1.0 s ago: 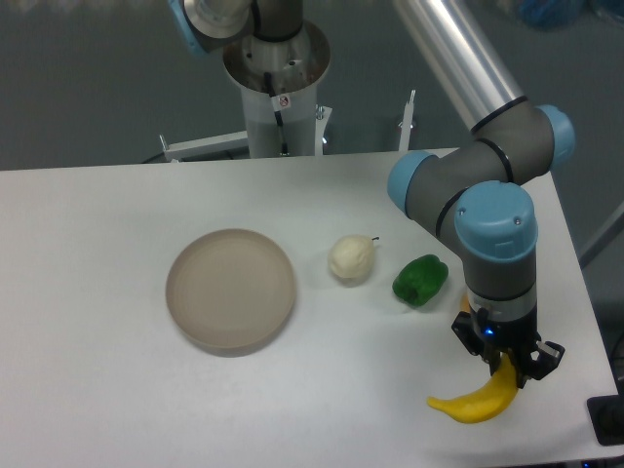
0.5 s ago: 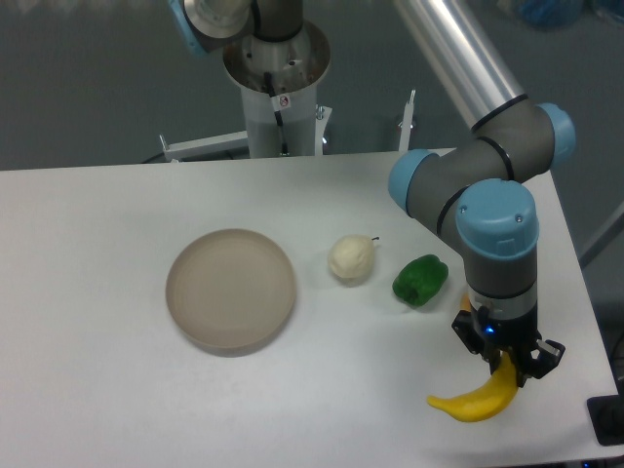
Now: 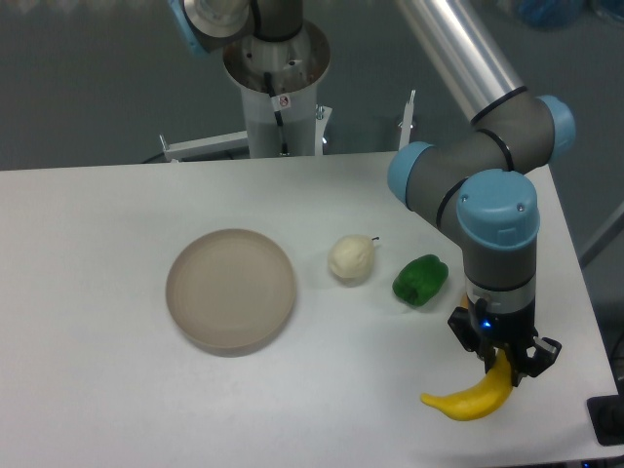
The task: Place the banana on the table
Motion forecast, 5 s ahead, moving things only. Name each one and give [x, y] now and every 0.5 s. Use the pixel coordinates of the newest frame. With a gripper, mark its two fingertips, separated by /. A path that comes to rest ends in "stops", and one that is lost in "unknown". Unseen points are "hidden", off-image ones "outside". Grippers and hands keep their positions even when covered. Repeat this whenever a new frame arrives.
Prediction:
yellow banana: [490, 371] [483, 372] [433, 391] [404, 383] [375, 376] [346, 369] [346, 369] [349, 369] stops
gripper: [515, 380]/[493, 371] [503, 382]/[484, 369] [452, 402]/[435, 388] [397, 389]/[379, 378] [371, 372]/[353, 363] [365, 367]/[347, 359] [364, 367]/[347, 359] [367, 367]/[350, 359] [370, 367]/[351, 358] [384, 370]/[350, 355] [440, 368]/[384, 349]

